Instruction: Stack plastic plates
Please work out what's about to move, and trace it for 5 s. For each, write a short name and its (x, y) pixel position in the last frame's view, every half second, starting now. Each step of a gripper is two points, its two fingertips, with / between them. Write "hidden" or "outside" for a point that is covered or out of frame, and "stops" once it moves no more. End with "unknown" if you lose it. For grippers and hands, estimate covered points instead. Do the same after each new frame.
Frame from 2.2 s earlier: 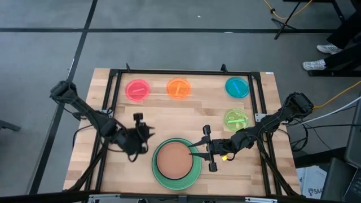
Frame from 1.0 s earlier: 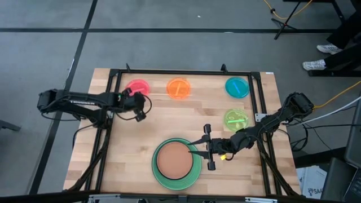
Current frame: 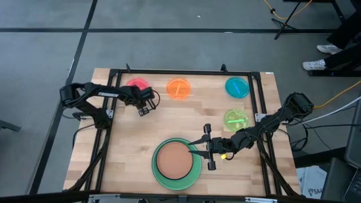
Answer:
pink plastic plate: (137, 89) (137, 88) (136, 88) (136, 88) (136, 88) (136, 88) (147, 91) (160, 110) (171, 140) (175, 156) (175, 157)
robot's left gripper: (141, 100)/(142, 103) (142, 102)/(144, 105) (140, 96)/(142, 99) (140, 95)/(142, 98) (141, 95)/(143, 98) (141, 96)/(142, 98) (149, 99)/(149, 99) (164, 120)/(164, 120) (165, 152)/(165, 152) (169, 170)/(169, 170) (169, 168)/(168, 170)

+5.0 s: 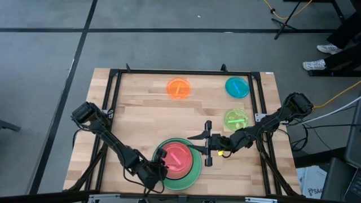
orange plastic plate: (178, 89) (178, 89) (178, 89) (178, 89) (178, 89) (178, 89) (177, 90) (175, 94) (172, 103) (169, 113) (168, 134)
robot's left gripper: (169, 168)/(168, 170) (167, 147)/(166, 151) (165, 114)/(164, 118) (168, 90)/(169, 93) (165, 83)/(168, 86) (167, 84)/(171, 87) (168, 85)/(170, 87) (169, 86)/(169, 86) (170, 88)/(170, 88) (165, 101)/(165, 101) (166, 122)/(166, 122)
robot's right gripper: (187, 145)/(188, 139) (187, 145)/(188, 139) (186, 141)/(186, 135) (183, 124)/(184, 119) (186, 120)/(187, 115) stops

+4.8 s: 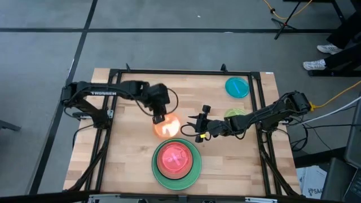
orange plastic plate: (167, 126) (169, 147) (171, 157) stops
lime green plastic plate: (236, 120) (236, 120) (236, 120) (236, 120) (236, 120) (236, 120) (236, 120) (236, 119) (235, 119) (235, 118) (217, 122)
robot's left gripper: (165, 113)/(165, 113) (169, 133)/(169, 133) (173, 143)/(173, 143) (173, 143)/(173, 147) (173, 140)/(172, 145) (170, 136)/(169, 141) stops
robot's right gripper: (188, 122)/(189, 117) (188, 122)/(189, 117) (188, 122)/(189, 117) (188, 122)/(189, 117) (187, 125)/(188, 120) (190, 120)/(192, 113) (214, 132)/(216, 125) (227, 133)/(230, 127) (232, 131)/(234, 126) (232, 129)/(232, 128) (222, 130)/(222, 130)

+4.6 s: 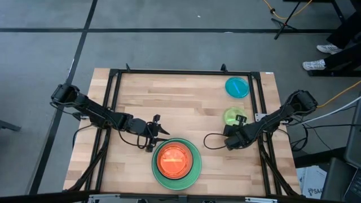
lime green plastic plate: (235, 118) (213, 124) (191, 133) (175, 156) stops
robot's left gripper: (170, 135)/(169, 140) (170, 136)/(169, 141) (164, 136)/(163, 141) (162, 135)/(161, 140) (161, 137)/(160, 142) (161, 137)/(160, 142) (161, 137)/(160, 142) (161, 136)/(160, 142) (162, 133)/(161, 139) stops
robot's right gripper: (231, 129)/(231, 129) (218, 132)/(218, 132) (197, 145)/(197, 145) (186, 165)/(186, 165) (183, 169)/(183, 169) (183, 169)/(182, 165) (191, 154)/(190, 149) (200, 135)/(200, 131) (213, 111)/(214, 107) (222, 97)/(225, 93) (226, 92)/(231, 88)

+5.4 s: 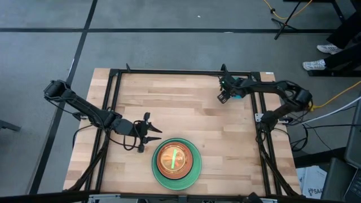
teal plastic plate: (237, 87) (235, 88) (225, 92) (209, 107) (192, 121) (180, 145) (173, 156) (172, 156) (173, 158) stops
robot's left gripper: (162, 133)/(162, 138) (162, 133)/(162, 138) (162, 133)/(162, 139) (162, 138)/(161, 144) (158, 149)/(156, 154) (158, 147)/(156, 152) (159, 142)/(158, 147) (159, 142)/(158, 147) (159, 142)/(158, 147) (161, 137)/(160, 142) (163, 125)/(163, 129)
robot's right gripper: (225, 93)/(230, 89) (228, 92)/(229, 91) (220, 97)/(220, 97) (208, 111)/(208, 111) (197, 131)/(197, 131) (188, 157)/(188, 157) (180, 167)/(180, 167) (180, 166)/(180, 166) (182, 172)/(180, 166) (193, 158)/(192, 153) (201, 138)/(200, 135)

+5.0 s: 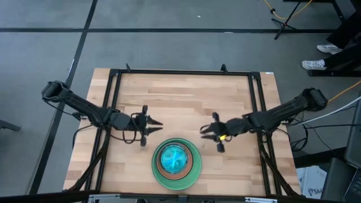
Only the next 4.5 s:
robot's left gripper: (163, 125)/(163, 129) (154, 119)/(154, 119) (143, 117)/(143, 117) (142, 109)/(142, 109) (143, 113)/(143, 113) (143, 110)/(143, 110) stops
robot's right gripper: (201, 138)/(200, 135) (214, 126)/(213, 126) (220, 121)/(220, 121) (226, 120)/(226, 120) (228, 124)/(228, 124) stops

